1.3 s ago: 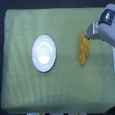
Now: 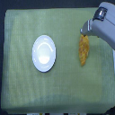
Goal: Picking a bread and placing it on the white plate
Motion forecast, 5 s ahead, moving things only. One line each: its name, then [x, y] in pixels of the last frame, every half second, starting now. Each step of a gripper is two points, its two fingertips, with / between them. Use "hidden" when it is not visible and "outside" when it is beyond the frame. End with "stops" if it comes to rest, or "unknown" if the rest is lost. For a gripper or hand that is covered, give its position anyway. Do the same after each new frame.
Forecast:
golden bread loaf: [84, 48] [84, 48] [84, 48] [84, 48] [84, 48] [84, 48] [84, 48] [84, 48] [84, 43] [78, 36] [63, 37]
grey robot gripper: [84, 36]/[98, 37] [79, 36]/[93, 37] [79, 38]/[92, 39] [79, 40]/[92, 42] [79, 42]/[91, 43] [79, 43]/[90, 44] [80, 43]/[89, 44] [80, 43]/[88, 43] [81, 38]/[88, 38] [75, 29]/[82, 30] [61, 30]/[68, 31]

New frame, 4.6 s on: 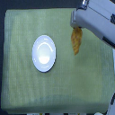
golden bread loaf: [77, 35] [60, 38] [47, 45] [45, 47] [43, 50] [42, 51] [43, 49] stops
grey robot gripper: [74, 28]/[81, 28] [57, 31]/[64, 31] [45, 38]/[52, 39] [42, 41]/[50, 42] [40, 44]/[48, 44] [38, 45]/[47, 46] [36, 43]/[49, 44] [35, 40]/[49, 41] [39, 33]/[53, 34] [49, 25]/[63, 26] [59, 17]/[73, 19]

